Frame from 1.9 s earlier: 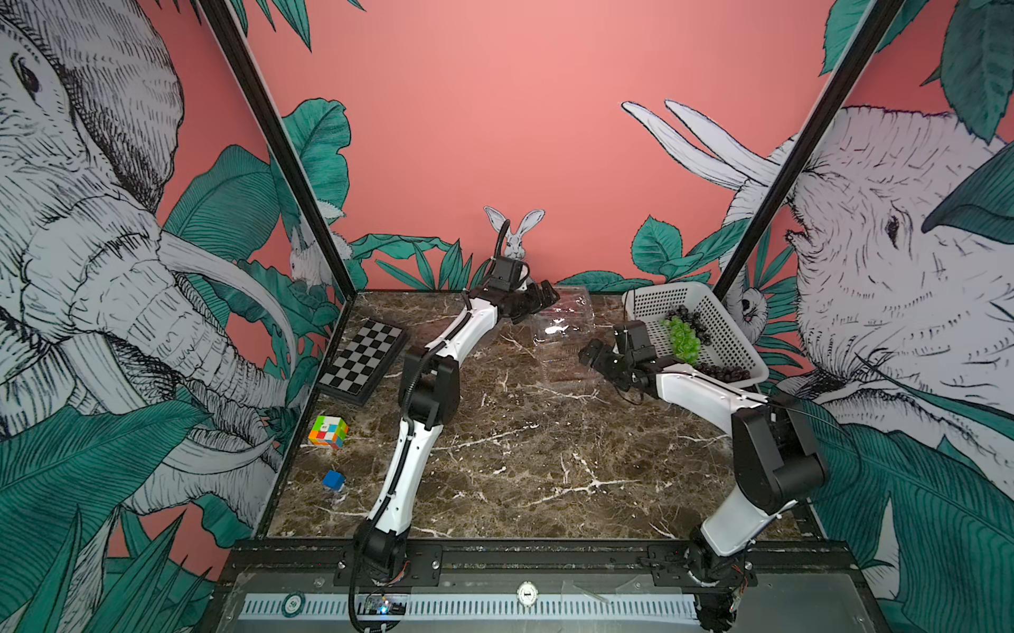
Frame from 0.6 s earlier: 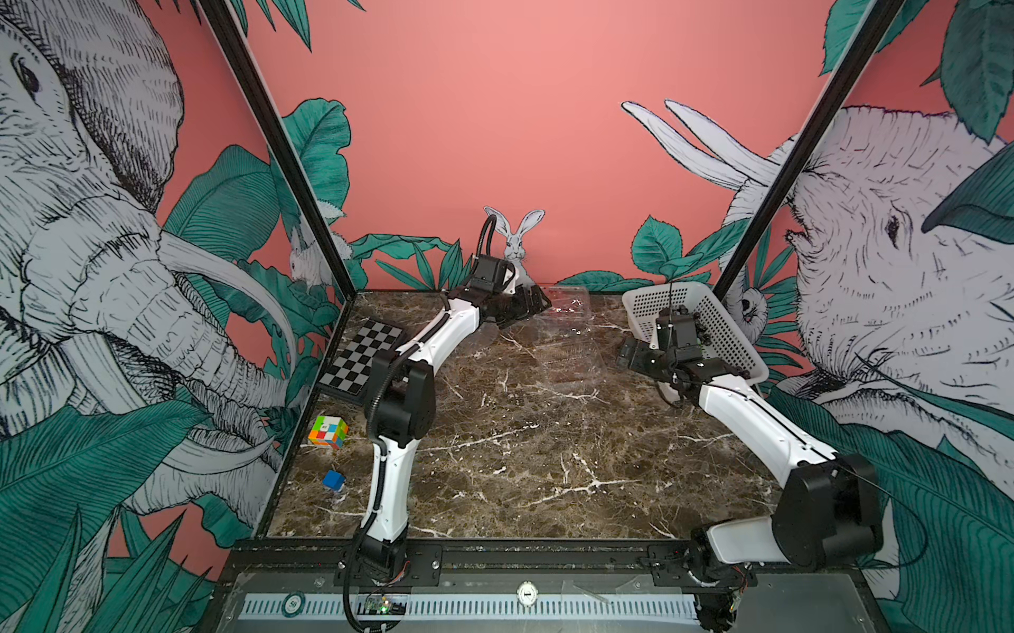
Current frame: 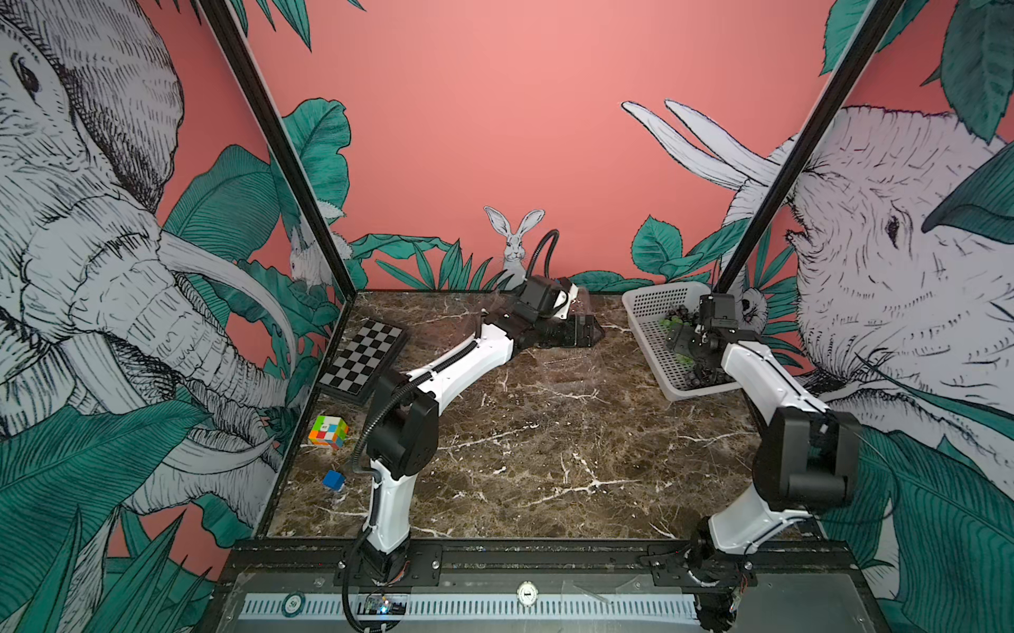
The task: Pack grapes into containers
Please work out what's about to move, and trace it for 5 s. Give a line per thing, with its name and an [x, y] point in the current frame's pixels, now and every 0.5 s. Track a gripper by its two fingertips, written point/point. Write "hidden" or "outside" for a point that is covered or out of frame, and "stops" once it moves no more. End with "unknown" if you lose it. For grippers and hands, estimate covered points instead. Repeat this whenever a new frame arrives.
robot's left gripper: [572, 335]/[603, 333] [578, 345]/[609, 344] [579, 349]/[611, 347] [584, 346]/[615, 343] [584, 349]/[615, 347] stops
robot's right gripper: [672, 339]/[708, 355] [666, 328]/[696, 345] [643, 323]/[670, 337] [678, 303]/[709, 316] [677, 308]/[700, 317] [677, 320]/[688, 324] [676, 321]/[681, 323] [684, 312]/[686, 313] [681, 312]/[683, 313] [667, 326]/[668, 328] [672, 314]/[673, 315]

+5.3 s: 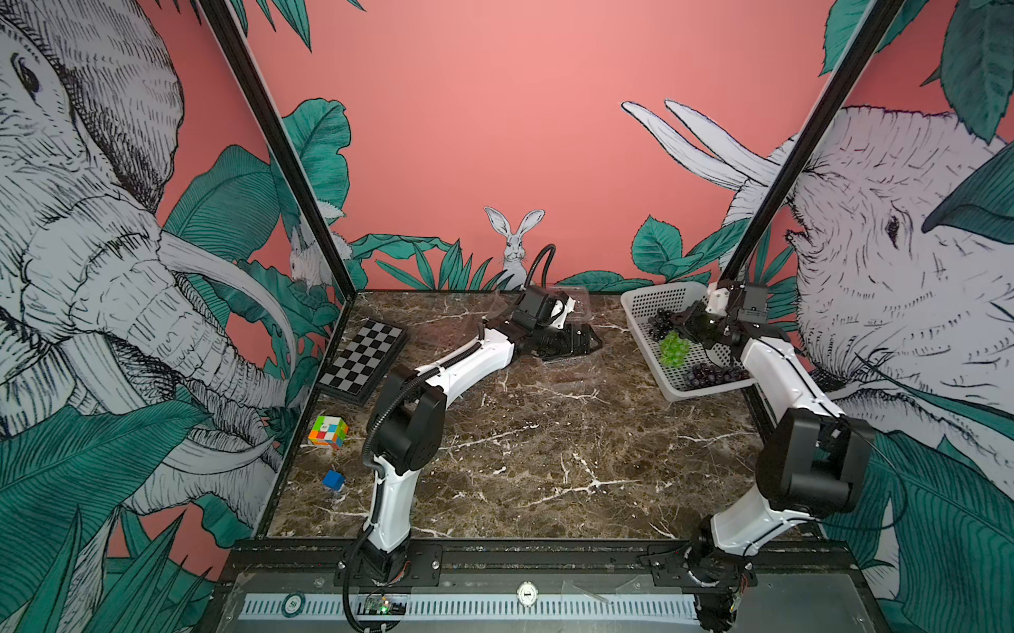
black grape bunch: [664, 324] [631, 333] [584, 350] [566, 363] [565, 364] [569, 364] stops
robot's left gripper: [571, 349]/[600, 344] [548, 348]/[576, 339] [541, 354]/[568, 344] [539, 353]/[567, 344] [538, 353]/[566, 343] [538, 353]/[565, 343] [536, 354]/[564, 344] [533, 355]/[560, 343] [532, 362]/[558, 349] [550, 352]/[578, 341] [595, 353]/[624, 347]
robot's right gripper: [671, 317]/[672, 318] [640, 328]/[641, 329] [587, 345]/[588, 346] [570, 359]/[572, 360] [570, 351]/[573, 352] [571, 354]/[580, 358] [574, 353]/[589, 359] [564, 351]/[583, 359] [557, 355]/[579, 364] [598, 338]/[630, 347] [677, 354]/[714, 370]

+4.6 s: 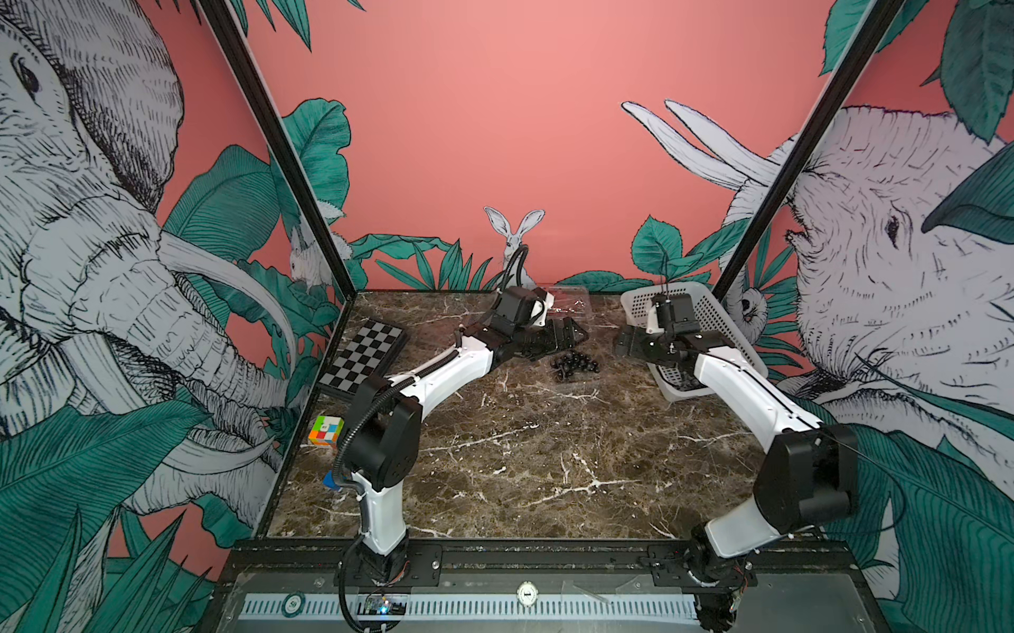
dark purple grape bunch: hidden [711, 373] [711, 373] [711, 373] [711, 373] [709, 373] [704, 370] [700, 367] [696, 361] [693, 352] [660, 350]
robot's left gripper: [560, 346]/[588, 336] [600, 354]/[630, 349] [603, 356]/[633, 352] [603, 357]/[633, 353] [602, 358]/[632, 354] [602, 358]/[632, 354] [600, 362]/[630, 357] [598, 364]/[628, 359] [589, 353]/[619, 349] [585, 352]/[615, 348] [572, 349]/[602, 344]
robot's right gripper: [615, 340]/[649, 350] [683, 355]/[720, 371] [681, 361]/[715, 373] [668, 359]/[689, 369] [667, 351]/[691, 360] [685, 367]/[709, 376] [685, 367]/[697, 372] [686, 363]/[691, 365] [688, 358]/[693, 361] [690, 339]/[695, 342] [668, 324]/[673, 327]

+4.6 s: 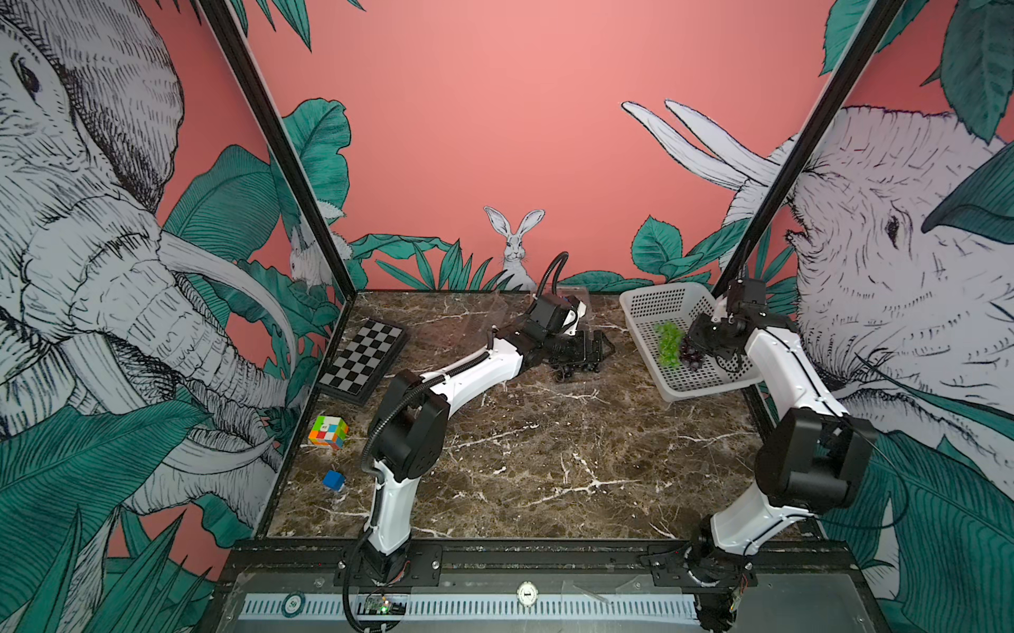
dark purple grape bunch: [692, 350] [652, 350] [612, 351] [578, 351] [555, 350] [555, 358] [562, 359] [566, 361] stops
robot's left gripper: [583, 353]/[613, 349] [569, 349]/[599, 344] [544, 349]/[574, 341] [536, 353]/[565, 345] [519, 351]/[546, 338] stops
robot's right gripper: [687, 337]/[692, 340] [659, 319]/[664, 322] [602, 325]/[607, 328] [577, 342]/[582, 344] [550, 340]/[555, 342] [544, 349]/[549, 350] [561, 356]/[565, 357] [569, 357]/[575, 357] [580, 362]/[587, 361] [582, 373]/[595, 371] [576, 364]/[593, 363]

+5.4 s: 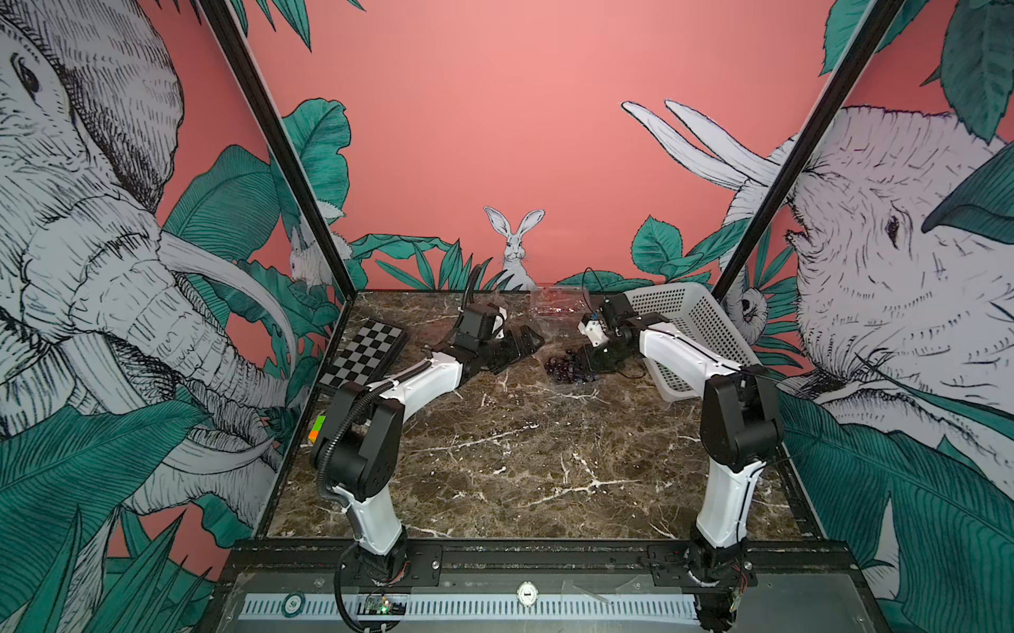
robot's left gripper: [519, 357]/[544, 341] [521, 356]/[546, 341] [517, 359]/[544, 346] [513, 358]/[542, 346] [509, 361]/[538, 349] [513, 357]/[540, 344] [517, 353]/[541, 339] [525, 343]/[547, 329] stops
robot's right gripper: [574, 371]/[587, 370] [577, 372]/[589, 372] [574, 369]/[595, 368] [576, 368]/[606, 371] [598, 362]/[624, 370] [600, 363]/[612, 367] [595, 353]/[602, 354] [591, 356]/[595, 357] [581, 358]/[585, 358] [577, 360]/[585, 360] [574, 361]/[595, 363]

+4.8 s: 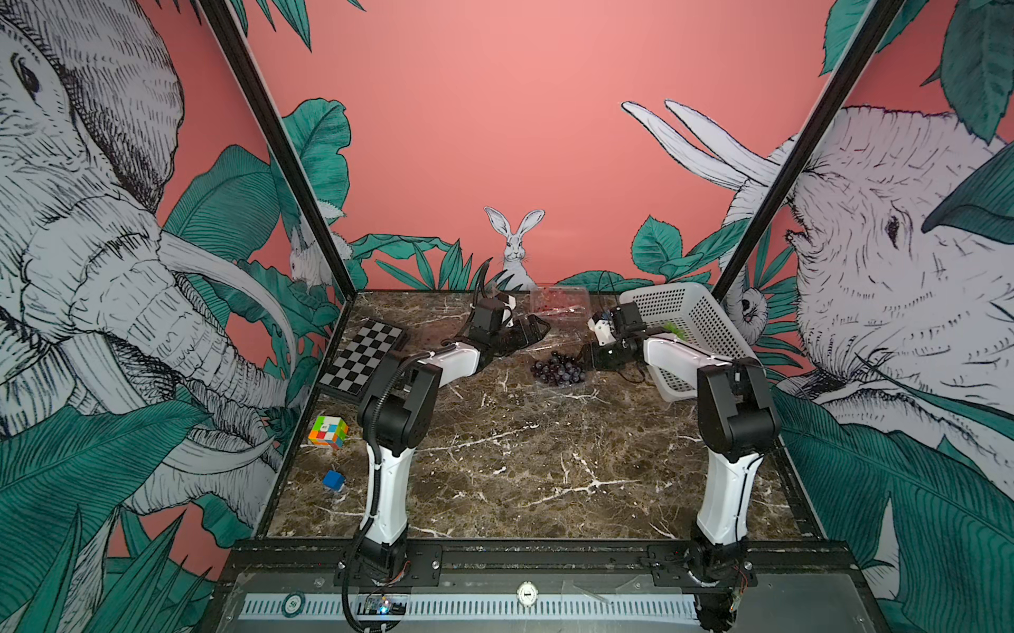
clear plastic clamshell container: [559, 356] [563, 358] [566, 361] [568, 365] [570, 369] [570, 372] stops
robot's left gripper: [528, 339]/[551, 327] [527, 336]/[552, 327] [531, 343]/[559, 337] [535, 347]/[564, 343] [535, 352]/[564, 348] [531, 350]/[560, 345] [551, 351]/[579, 346] [551, 362]/[578, 355] [552, 367]/[579, 362] stops
robot's right gripper: [574, 363]/[589, 364] [579, 356]/[606, 361] [603, 333]/[628, 344] [595, 313]/[618, 328] [582, 338]/[607, 350] [582, 360]/[609, 371] [579, 363]/[606, 373] [575, 366]/[599, 379] [578, 372]/[597, 382] [581, 377]/[601, 389] [601, 384]/[614, 398]

